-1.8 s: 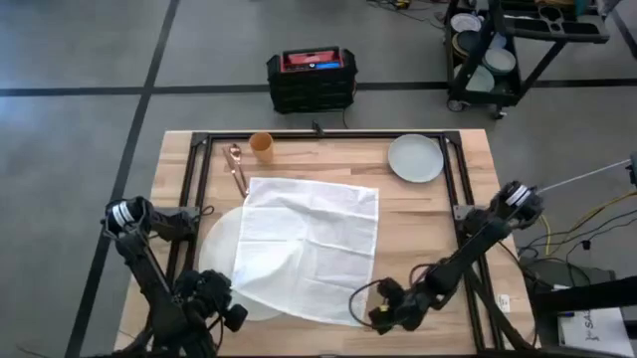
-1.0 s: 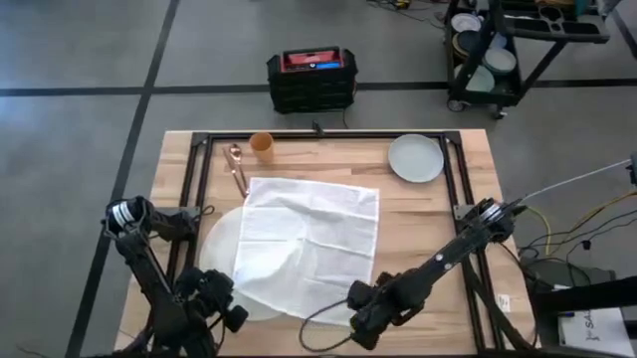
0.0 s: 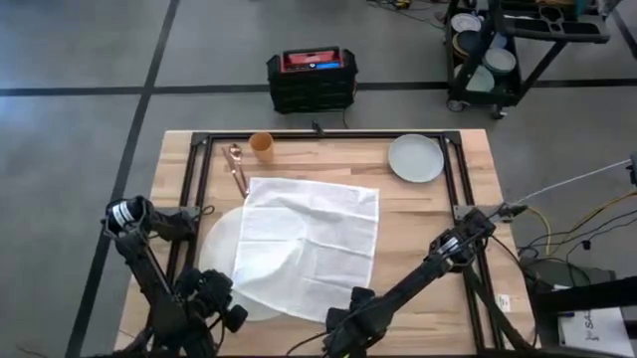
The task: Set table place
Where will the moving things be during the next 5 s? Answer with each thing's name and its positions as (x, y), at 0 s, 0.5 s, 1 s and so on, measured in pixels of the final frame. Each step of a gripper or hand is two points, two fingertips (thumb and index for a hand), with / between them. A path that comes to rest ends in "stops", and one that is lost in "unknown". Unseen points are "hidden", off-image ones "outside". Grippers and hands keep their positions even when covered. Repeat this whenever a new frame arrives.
white cloth napkin: (307, 250) (307, 250) (307, 250) (307, 250) (311, 255) (314, 267) (314, 265) (314, 259) (314, 253) (315, 243) (316, 233)
left gripper: (233, 286)/(233, 289) (233, 286)/(233, 289) (232, 286)/(232, 289) (231, 286)/(231, 289) (232, 293)/(232, 296) (233, 313)/(233, 316) (234, 307)/(234, 310) (235, 295)/(235, 298) (236, 282)/(236, 285) (238, 249)/(238, 252) (240, 215)/(240, 218)
right gripper: (349, 317)/(365, 327) (350, 319)/(361, 326) (352, 321)/(358, 325) (356, 322)/(359, 324) (374, 321)/(377, 323) (387, 323)/(390, 325) (386, 312)/(389, 314) (382, 296)/(384, 299) (378, 280)/(380, 283) (375, 247)/(377, 250) (372, 213)/(373, 216)

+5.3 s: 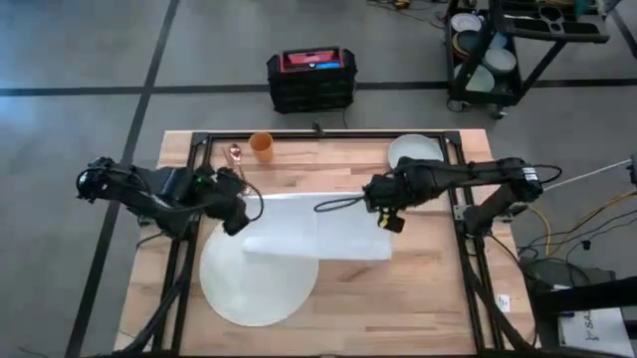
white cloth napkin: (317, 228) (317, 220) (322, 215) (329, 214) (326, 217) (323, 222) (320, 227) (323, 237) stops
left gripper: (241, 195)/(241, 198) (241, 186)/(241, 189) (240, 179)/(240, 182) (239, 178)/(239, 181) (240, 179)/(239, 184) (242, 182)/(240, 190) (243, 185)/(242, 197) (254, 204)/(247, 219) (265, 228)/(250, 244) (270, 238)/(251, 257) (277, 241)/(260, 259)
right gripper: (370, 193)/(371, 196) (370, 182)/(371, 185) (370, 172)/(371, 175) (372, 169)/(373, 172) (372, 184)/(373, 186) (372, 217)/(373, 220) (372, 251)/(373, 254) (372, 268)/(373, 271) (364, 251)/(365, 254) (364, 231)/(365, 234) (367, 228)/(368, 231)
person's hand: outside outside outside outside outside outside outside outside (590, 318)/(587, 310) (575, 319)/(574, 310) (573, 319)/(572, 310)

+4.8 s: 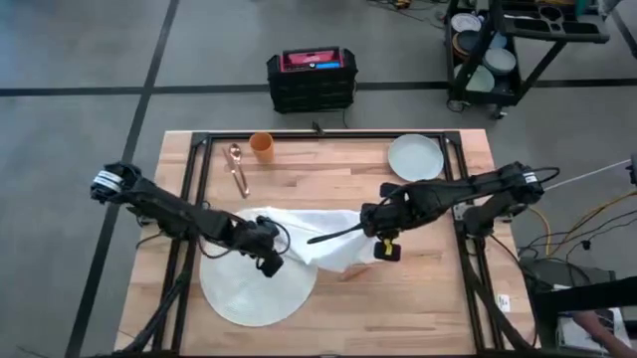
left gripper: (273, 240)/(255, 259) (283, 243)/(269, 260) (283, 246)/(276, 255) (285, 248)/(282, 252) (284, 247)/(281, 251) (275, 246)/(272, 250) (269, 243)/(266, 247) (269, 242)/(266, 246) (268, 242)/(264, 247) (272, 239)/(263, 249) (275, 236)/(263, 249)
right gripper: (366, 229)/(367, 232) (367, 228)/(368, 231) (367, 227)/(368, 230) (367, 220)/(368, 223) (366, 211)/(367, 214) (365, 207)/(366, 210) (369, 207)/(370, 210) (377, 205)/(378, 208) stops
person's hand: (573, 319)/(572, 310) (573, 319)/(572, 310) (573, 319)/(571, 310) (576, 322)/(575, 314) (591, 334)/(596, 324) (597, 345)/(598, 335) outside outside outside outside outside

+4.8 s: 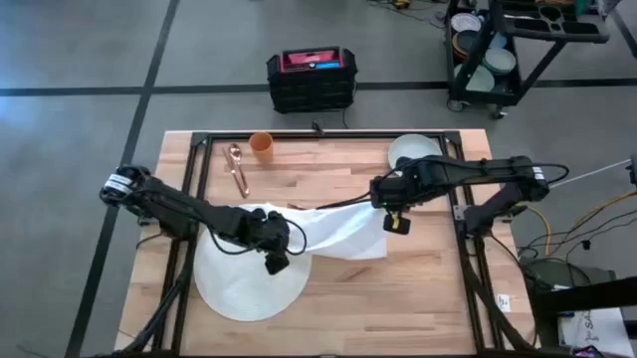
left gripper: (275, 238)/(263, 250) (275, 235)/(263, 248) (276, 232)/(263, 246) (277, 229)/(264, 244) (278, 231)/(266, 244) (279, 233)/(268, 245) (277, 236)/(273, 242) (284, 239)/(280, 244) (292, 243)/(289, 246) (291, 234)/(289, 237) (278, 211)/(277, 214)

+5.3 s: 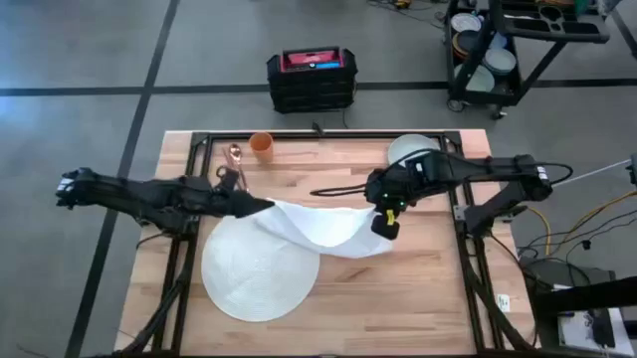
white cloth napkin: (322, 229) (317, 220) (314, 208) (311, 195) (308, 182) (307, 170) (312, 169) (315, 172) (316, 183) (318, 198) (320, 210)
left gripper: (275, 202)/(274, 205) (263, 183)/(262, 186) (254, 169)/(253, 172) (246, 155)/(245, 158) (236, 140)/(236, 143) (227, 130)/(226, 133) (230, 134)/(229, 137) (233, 139)/(232, 142) (236, 153)/(235, 156) (244, 182)/(243, 185) (252, 214)/(251, 217)
right gripper: (376, 206)/(377, 209) (379, 208)/(380, 211) (379, 189)/(380, 192) (378, 171)/(379, 174) (381, 154)/(382, 157) (386, 145)/(387, 148) (393, 147)/(394, 150) (397, 148)/(398, 151) (395, 164)/(396, 167) (391, 197)/(392, 200) (388, 235)/(389, 238)

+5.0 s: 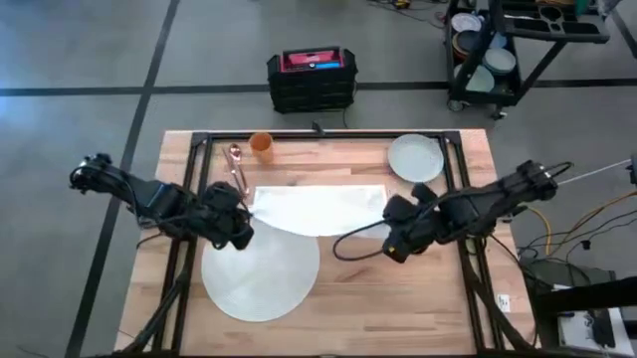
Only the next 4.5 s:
white cloth napkin: (320, 210) (321, 222) (322, 235) (321, 247) (320, 256) (320, 260) stops
left gripper: (252, 214)/(251, 217) (257, 240)/(256, 243) (262, 266)/(261, 268) (265, 283)/(264, 286) (262, 298)/(261, 301) (257, 313)/(256, 317) (252, 318)/(253, 327) (251, 292)/(253, 309) (256, 236)/(255, 255) (256, 198)/(252, 215)
right gripper: (388, 235)/(389, 238) (386, 248)/(387, 251) (387, 264)/(388, 267) (383, 288)/(384, 291) (379, 306)/(380, 309) (380, 314)/(381, 317) (386, 317)/(391, 324) (387, 299)/(397, 311) (374, 240)/(383, 255) (377, 202)/(385, 218)

